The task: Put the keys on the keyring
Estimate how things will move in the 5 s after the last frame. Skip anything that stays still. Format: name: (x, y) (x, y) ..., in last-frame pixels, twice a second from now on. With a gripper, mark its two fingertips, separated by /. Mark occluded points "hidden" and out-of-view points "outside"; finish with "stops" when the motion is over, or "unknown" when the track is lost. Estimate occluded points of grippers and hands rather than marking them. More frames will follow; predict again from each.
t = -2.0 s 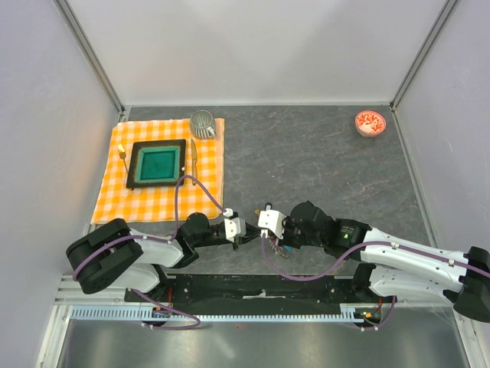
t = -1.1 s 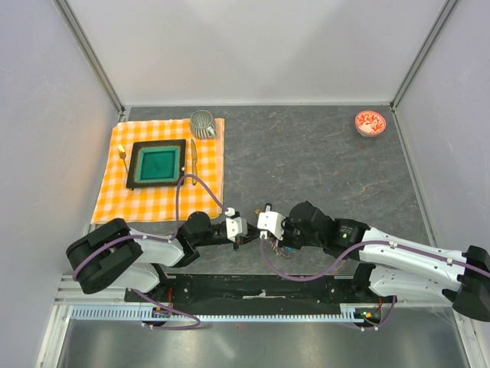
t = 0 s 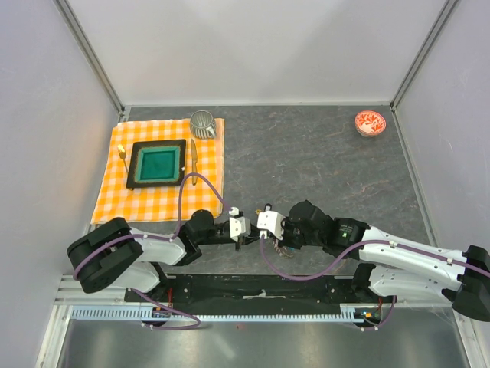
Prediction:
robot's right gripper: (275, 235)/(275, 235) (275, 235)/(275, 232) (277, 229)/(279, 223) (275, 233)/(277, 227) (275, 233)/(276, 228) (276, 231)/(276, 231) (276, 230)/(276, 230) (276, 230)/(276, 230) (276, 231)/(276, 231) (275, 231)/(275, 231) (276, 231)/(278, 225)

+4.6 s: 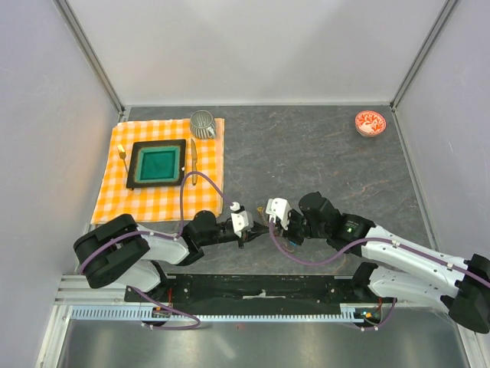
robot's right gripper: (275, 232)/(275, 232) (276, 232)/(278, 224) (276, 231)/(278, 224) (276, 235)/(278, 229) (276, 235)/(277, 232) (276, 235)/(276, 235) (277, 235)/(277, 235) (278, 236)/(278, 236) (278, 236)/(278, 236) (278, 237)/(278, 237) (276, 224)/(278, 217)

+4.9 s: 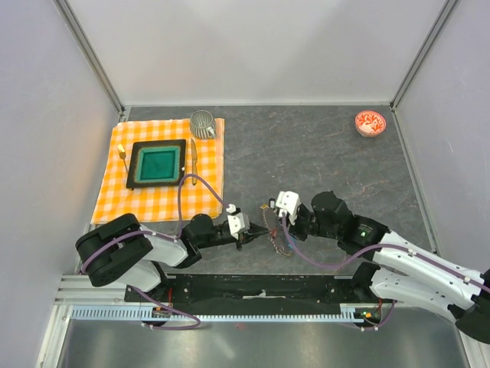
large keyring with blue handle: (279, 232) (275, 235) (270, 239) (267, 242) (264, 243) (264, 243) (265, 243) (269, 243) stops
key with red tag: (273, 232) (272, 235) (268, 236) (266, 239) (264, 241) (264, 241) (267, 242) (273, 240) (278, 242) (278, 242) (277, 238)
key with yellow tag: (264, 208) (264, 210) (263, 215) (263, 218) stops
key with black tag: (272, 204) (271, 208) (270, 213) (270, 215) stops
robot's left gripper: (269, 230)/(269, 230) (266, 232)/(266, 232) (266, 232)/(266, 232) (265, 233)/(265, 233) (263, 235)/(263, 235) (263, 235)/(263, 235) (263, 234)/(263, 234) (265, 221)/(267, 234) (271, 226)/(272, 237) (274, 234)/(274, 236) (274, 233)/(274, 233)
robot's right gripper: (277, 226)/(278, 220) (273, 229)/(275, 221) (270, 233)/(273, 224) (268, 233)/(270, 226) (268, 234)/(269, 229) (267, 237)/(267, 232) (267, 235)/(267, 235) (275, 230)/(275, 230) (276, 234)/(276, 234) (276, 234)/(276, 234) (276, 232)/(277, 228)

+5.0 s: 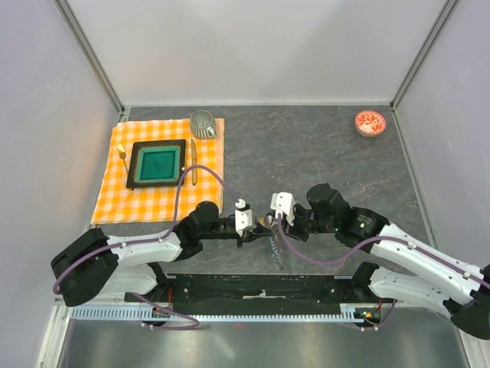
large keyring with blue handle: (273, 243) (266, 240) (268, 240) (268, 241) (268, 241) (266, 242) (262, 242) (268, 239) (268, 238) (263, 242) (256, 252)
key with red tag: (276, 238) (269, 236) (271, 237) (272, 239) (272, 240) (270, 241) (267, 241) (273, 235) (273, 236) (265, 239) (250, 248)
robot's right gripper: (277, 231)/(277, 225) (277, 230)/(281, 221) (272, 227)/(275, 218) (272, 229)/(274, 222) (271, 232)/(273, 225) (272, 230)/(272, 230) (268, 233)/(268, 233) (274, 229)/(275, 224) (271, 226)/(273, 220) (272, 225)/(272, 225) (273, 222)/(274, 220)

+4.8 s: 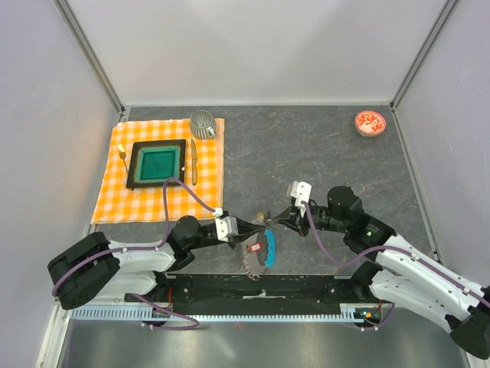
large keyring with blue handle: (259, 252) (249, 251) (251, 248) (264, 229) (271, 222) stops
key with red tag: (254, 245) (241, 253) (243, 250) (257, 236) (263, 227) (265, 228) (265, 229) (262, 230) stops
robot's left gripper: (266, 227)/(266, 227) (250, 217)/(255, 226) (222, 226)/(235, 234) (222, 234)/(235, 242) (239, 225)/(249, 232) (249, 219)/(256, 225) (247, 219)/(254, 225) (247, 220)/(253, 225) (251, 223)/(256, 228) (248, 218)/(251, 223) (255, 221)/(256, 225)
robot's right gripper: (274, 219)/(274, 219) (268, 235)/(272, 227) (255, 247)/(259, 239) (267, 219)/(275, 214) (268, 204)/(281, 196) (263, 221)/(269, 215) (258, 226)/(262, 221) (259, 224)/(259, 224) stops

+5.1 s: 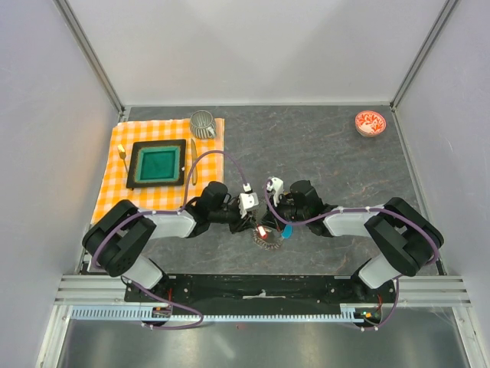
large keyring with blue handle: (271, 224) (271, 224) (273, 223) (274, 223) (274, 222) (276, 221) (279, 218) stops
key with red tag: (261, 230) (263, 231) (266, 228) (266, 228) (266, 228) (266, 229) (270, 227) stops
robot's right gripper: (259, 222)/(259, 222) (261, 223)/(261, 223) (262, 222)/(262, 222) (262, 222)/(262, 222) (262, 222)/(262, 222) (263, 221)/(263, 221) (268, 218)/(268, 218) stops

